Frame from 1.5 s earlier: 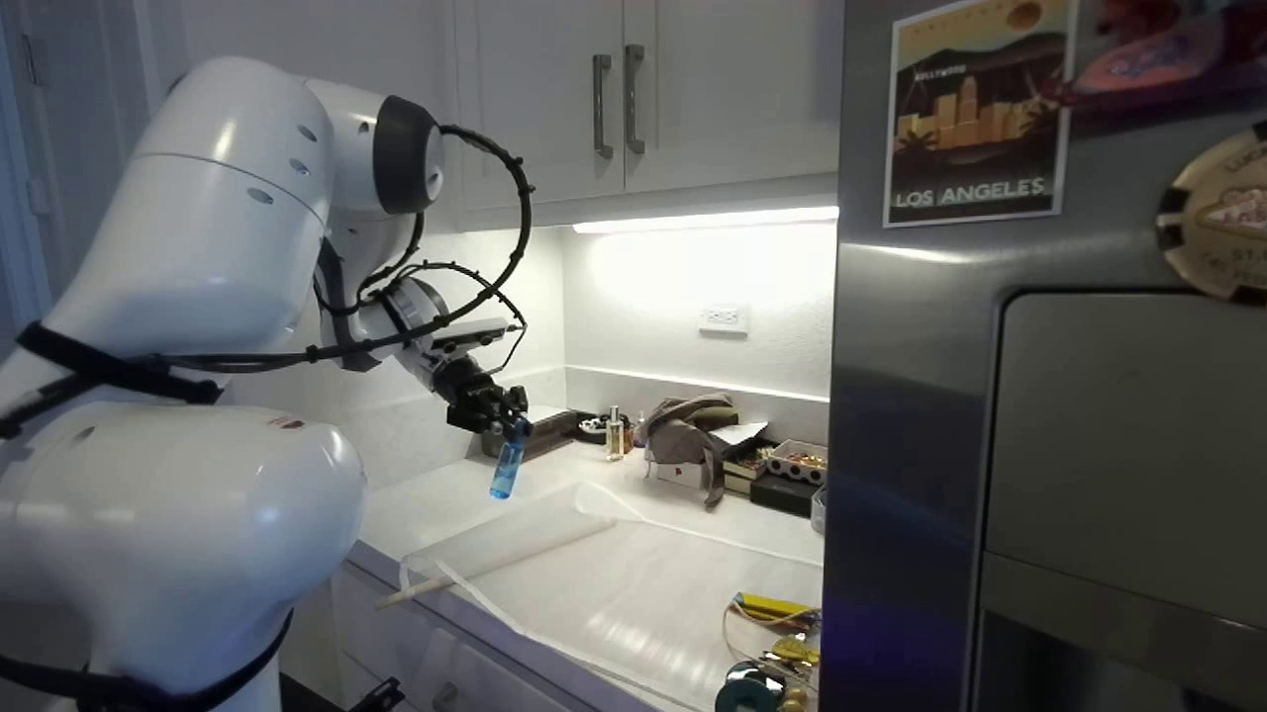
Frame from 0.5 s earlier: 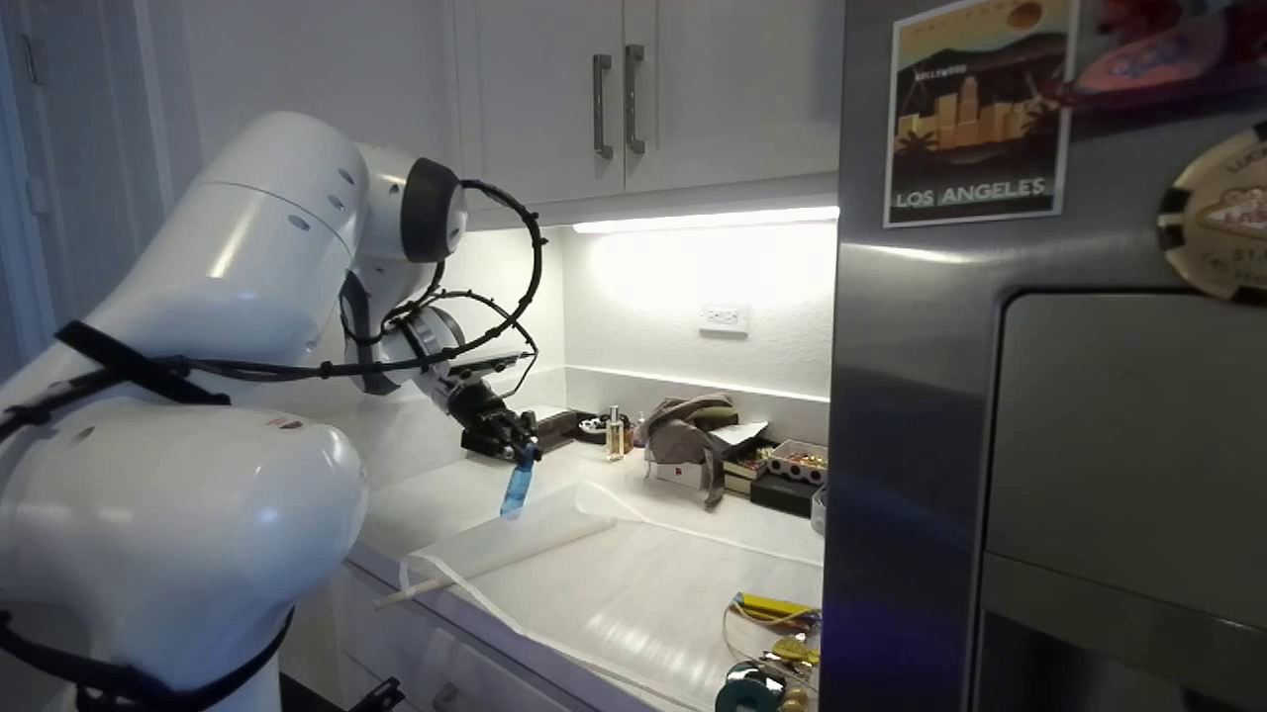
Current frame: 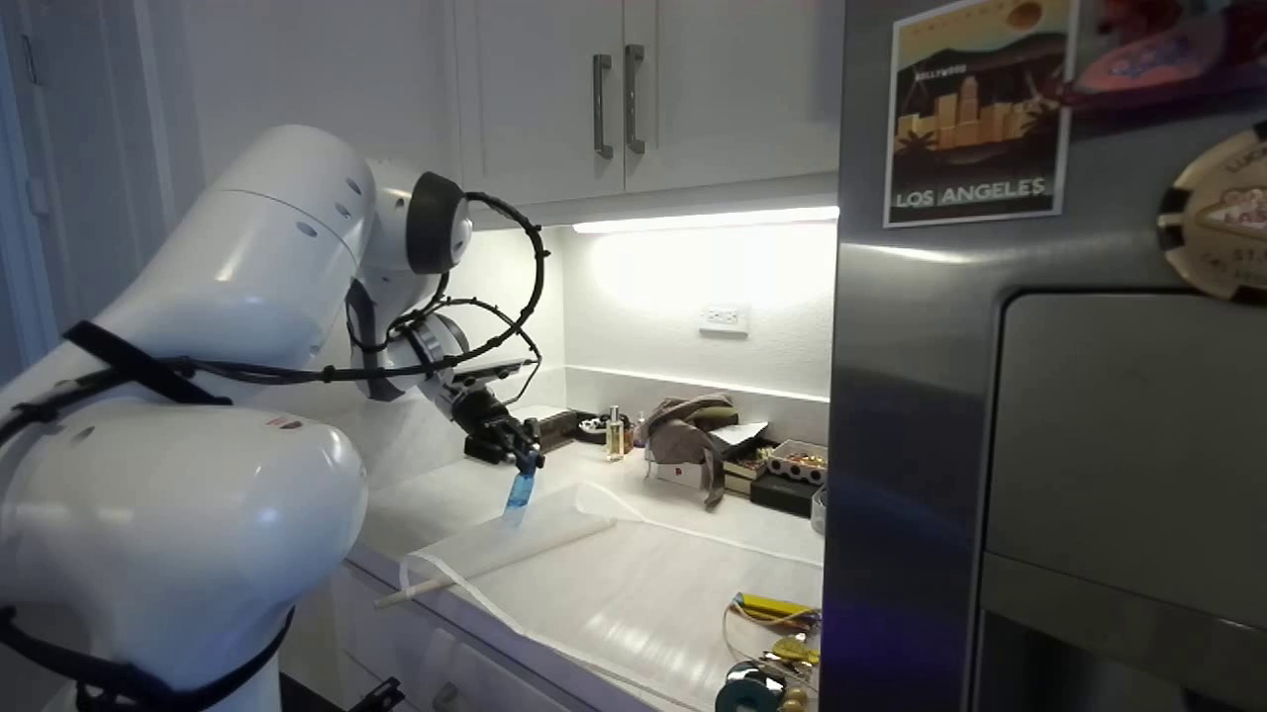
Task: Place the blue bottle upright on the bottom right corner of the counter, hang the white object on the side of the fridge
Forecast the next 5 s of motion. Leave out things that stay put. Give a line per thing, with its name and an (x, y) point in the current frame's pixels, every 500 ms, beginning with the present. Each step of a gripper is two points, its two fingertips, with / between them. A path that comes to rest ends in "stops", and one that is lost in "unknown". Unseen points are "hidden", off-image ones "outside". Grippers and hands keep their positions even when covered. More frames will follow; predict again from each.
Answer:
gripper: (540, 466)/(528, 470) (542, 464)/(528, 470) (551, 454)/(512, 468) (553, 445)/(508, 461) (550, 430)/(506, 446) (539, 400)/(495, 416) (521, 378)/(473, 394) (496, 377)/(443, 398) (469, 371)/(410, 404) (501, 350)/(440, 382) (518, 373)/(456, 393)

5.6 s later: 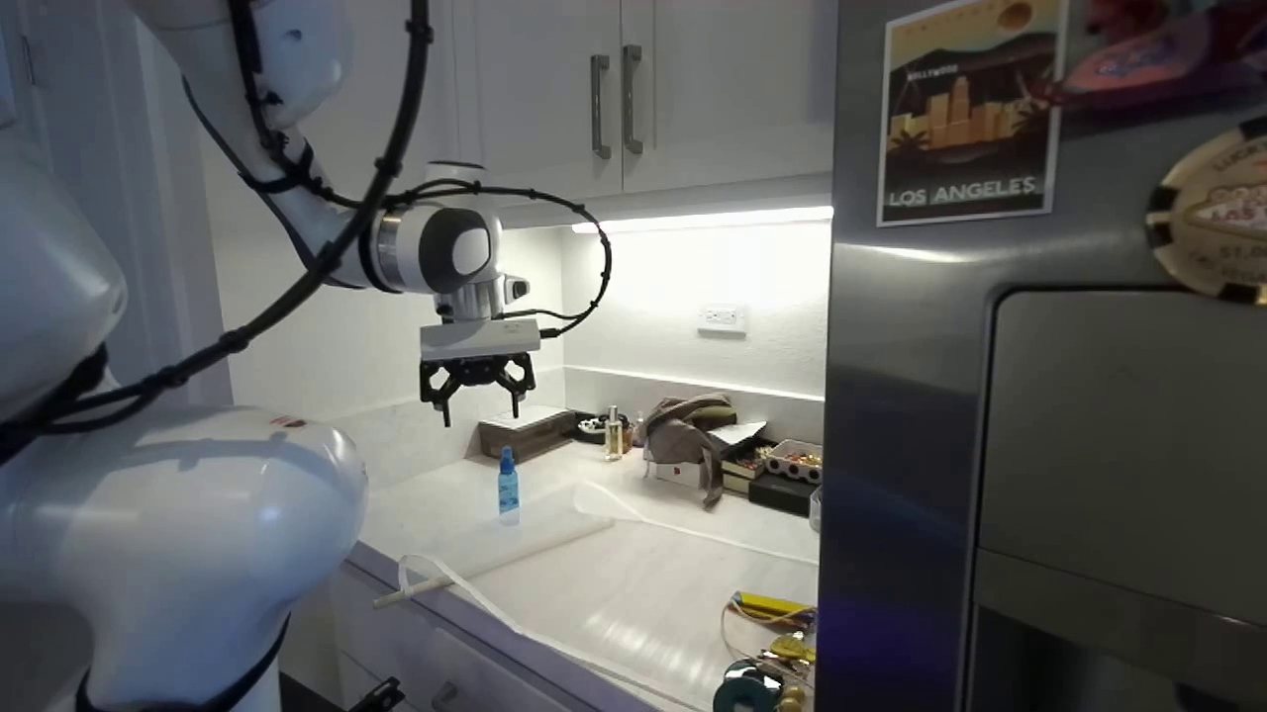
small blue spray bottle: (509, 487) (509, 487) (509, 487) (509, 487) (509, 487) (509, 487) (510, 487) (507, 487) (498, 482) (484, 472) (474, 464)
gripper: (514, 414)/(452, 422) (525, 423)/(467, 432) (549, 431)/(494, 439) (545, 438)/(492, 442) (541, 444)/(488, 447) (537, 453)/(493, 454) (521, 456)/(508, 457) (519, 455)/(509, 456) (504, 452)/(494, 453) (489, 441)/(479, 442) (476, 431)/(467, 433)

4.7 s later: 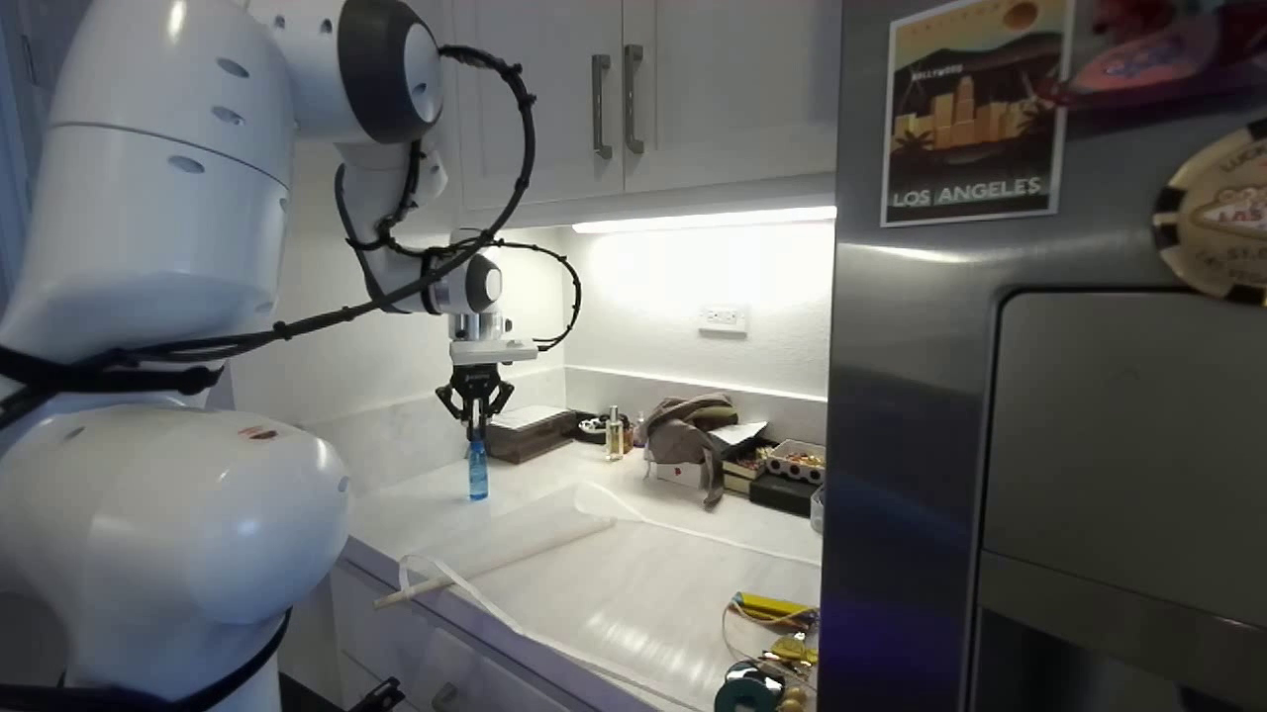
small blue spray bottle: (477, 467) (471, 461) (465, 456) (460, 451) stops
gripper: (482, 436)/(473, 438) (472, 428)/(463, 429) (467, 425)/(458, 427) (461, 423)/(453, 425) (461, 420)/(452, 422) (459, 419)/(451, 421) (460, 419)/(452, 421) (468, 418)/(444, 423) (474, 410)/(434, 418) (472, 402)/(432, 411) (473, 390)/(432, 400)

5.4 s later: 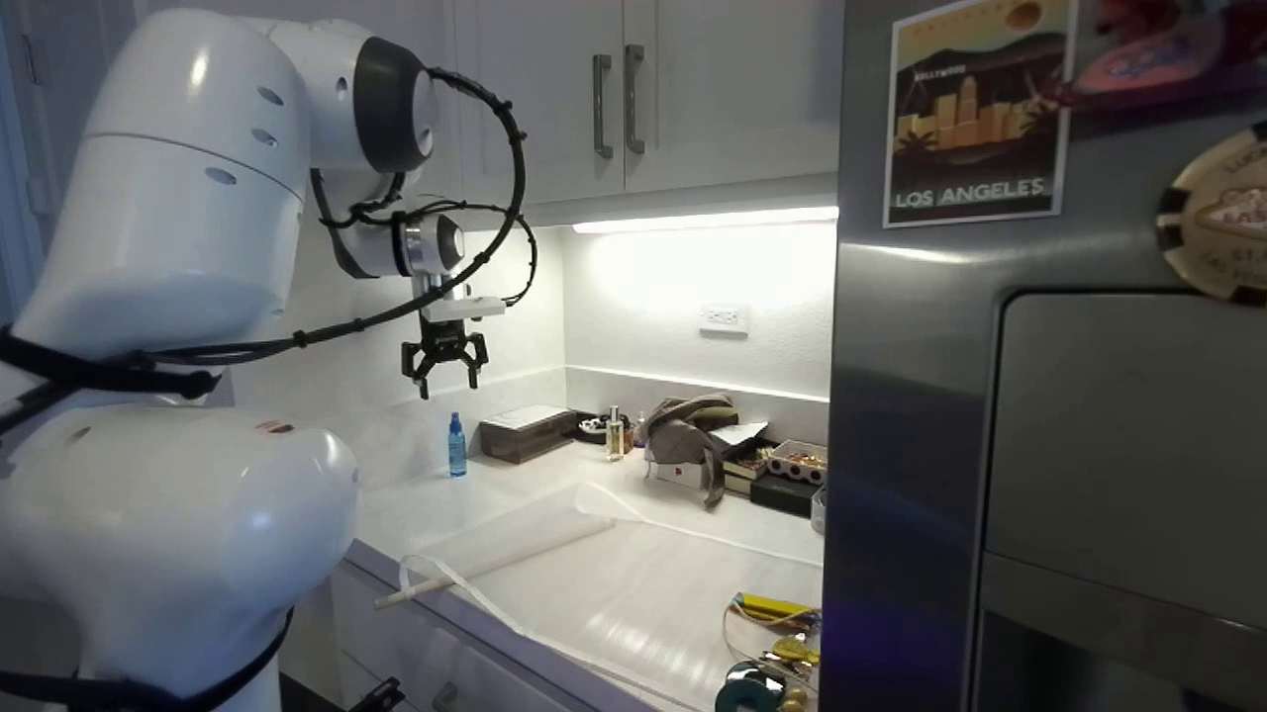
gripper: (472, 387)/(428, 397) (471, 391)/(422, 403) (485, 398)/(430, 411) (483, 398)/(428, 412) (489, 392)/(437, 406) (539, 370)/(491, 381) (606, 356)/(558, 363) (660, 349)/(611, 353) (707, 355)/(651, 359) (732, 386)/(671, 386) (750, 432)/(686, 426)

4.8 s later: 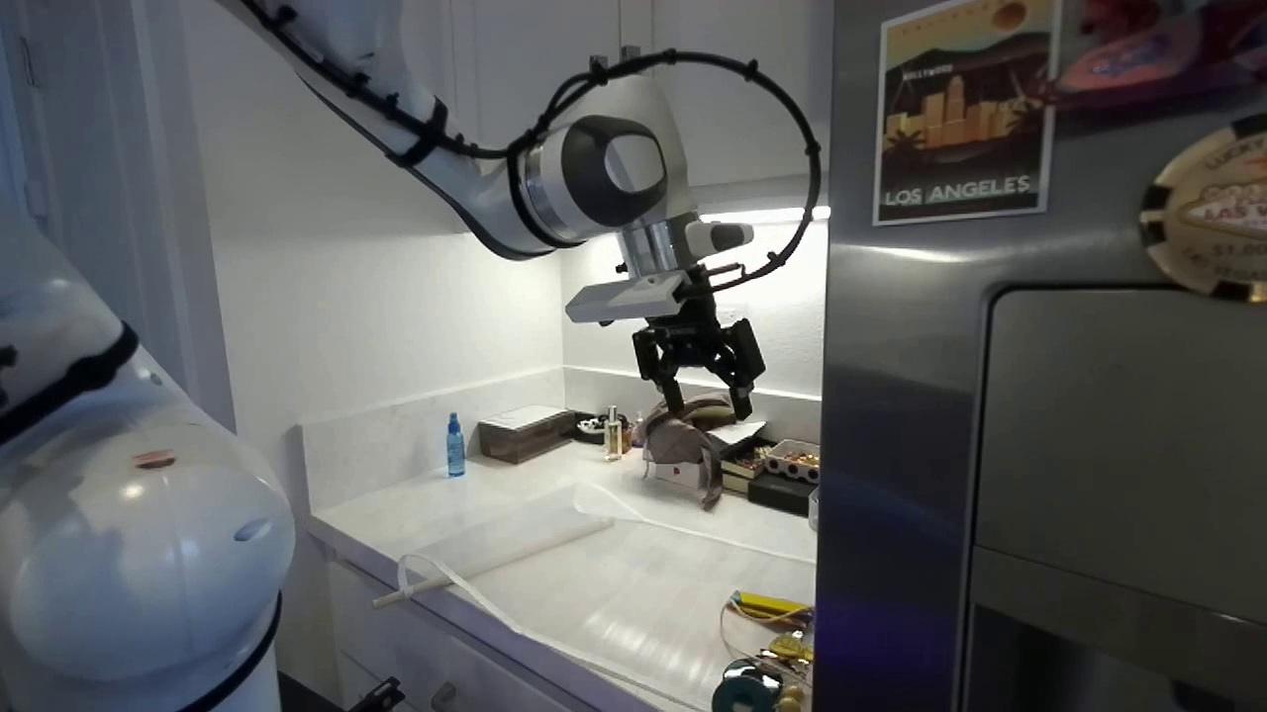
gripper: (742, 412)/(680, 409) (761, 457)/(694, 449) (771, 509)/(705, 495) (778, 541)/(716, 516) (780, 565)/(724, 532) (778, 606)/(726, 567) (779, 627)/(731, 587) (764, 626)/(745, 609) (754, 617)/(754, 617) (759, 576)/(758, 576) (768, 472)/(767, 472)

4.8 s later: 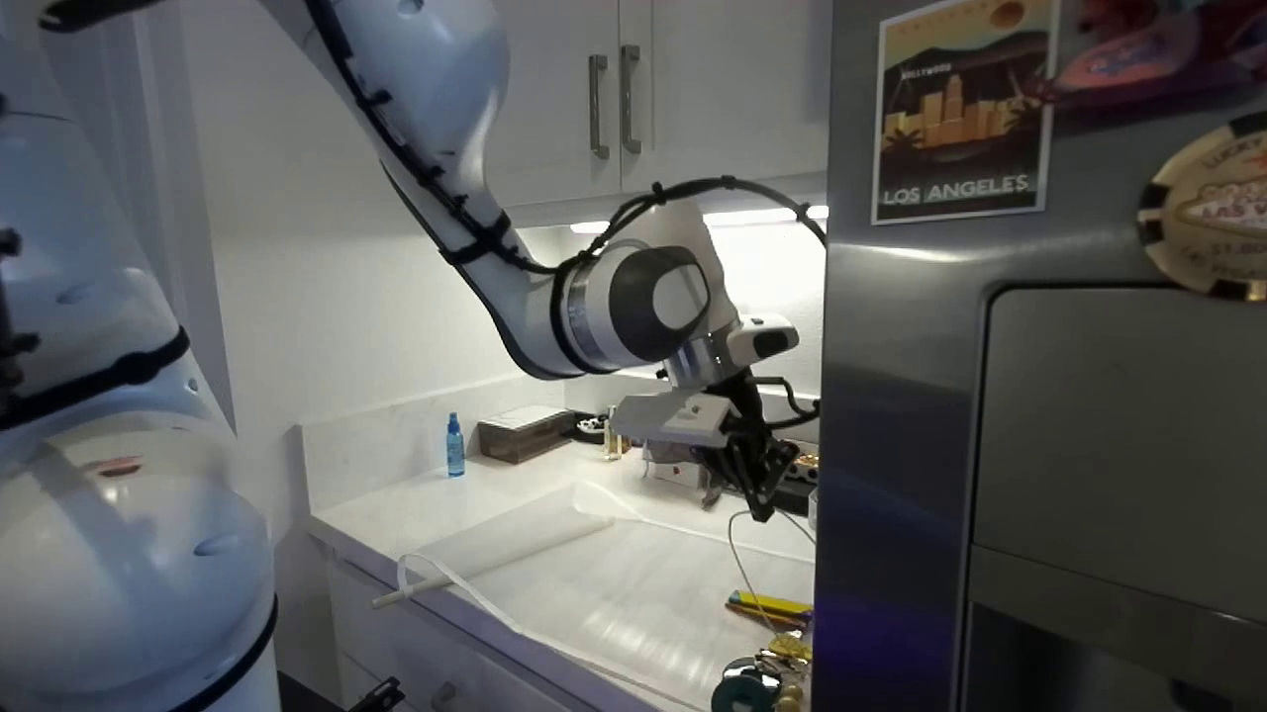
white mesh earring organizer: (645, 589) (640, 588) (624, 583) (611, 570) (603, 542) (598, 510) (593, 477) (609, 445) (628, 412) (682, 376) (747, 337)
gripper: (765, 516)/(764, 515) (770, 415)/(769, 415) (767, 337)/(766, 337) (746, 274)/(745, 274) (742, 215)/(741, 215) (735, 141)/(734, 142) (721, 58)/(720, 59) outside outside outside outside

